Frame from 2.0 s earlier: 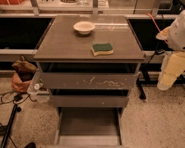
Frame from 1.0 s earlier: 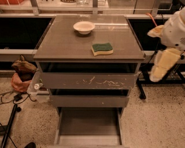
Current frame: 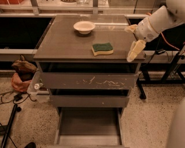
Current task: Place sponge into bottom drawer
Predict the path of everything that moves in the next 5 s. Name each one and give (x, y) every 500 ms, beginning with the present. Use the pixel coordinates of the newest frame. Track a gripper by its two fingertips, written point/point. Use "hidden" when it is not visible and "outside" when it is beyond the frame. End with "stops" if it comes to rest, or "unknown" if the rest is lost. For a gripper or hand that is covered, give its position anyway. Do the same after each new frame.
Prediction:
green and yellow sponge: (102, 49) (102, 49) (102, 49) (102, 49) (102, 49) (102, 49) (102, 49) (101, 48) (100, 47) (99, 46) (98, 46)
robot gripper with yellow fingers: (125, 30)/(129, 60) (121, 28)/(124, 57) (115, 28)/(119, 56) (107, 29)/(113, 55) (104, 30)/(110, 55) (102, 31)/(108, 56) (100, 32)/(107, 57) (99, 38)/(103, 53) (99, 40)/(101, 51) (97, 40)/(100, 50) (96, 39)/(100, 50)

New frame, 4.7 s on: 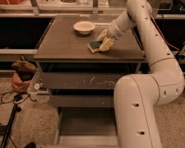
green and yellow sponge: (99, 46) (98, 46) (96, 45) (95, 46) (96, 51) (90, 69) (88, 77) (88, 84) (87, 91) (85, 97) (82, 107)
robot gripper with yellow fingers: (97, 40)/(100, 50) (96, 39)/(99, 49) (94, 38)/(99, 49) (93, 39)/(98, 50) (93, 43)/(98, 56) (88, 62)/(93, 74) (87, 69)/(91, 82) (87, 76)/(91, 88) (86, 83)/(89, 96) (85, 89)/(87, 101) (82, 100)/(84, 112)

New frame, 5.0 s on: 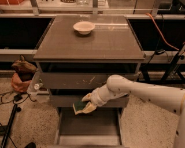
green and yellow sponge: (82, 107) (81, 109) (81, 110) (80, 112) (78, 120) (76, 125) (78, 126) (80, 129) (82, 132) (84, 134) (84, 134)
robot gripper with yellow fingers: (82, 100)/(84, 112) (82, 102)/(82, 113) (81, 103)/(81, 114) (81, 106)/(80, 117) (80, 114)/(77, 125) (78, 120)/(75, 130) (80, 121)/(77, 132) (83, 124)/(79, 134) (85, 127)/(81, 136) (87, 129)/(83, 138) (87, 129)/(83, 138)

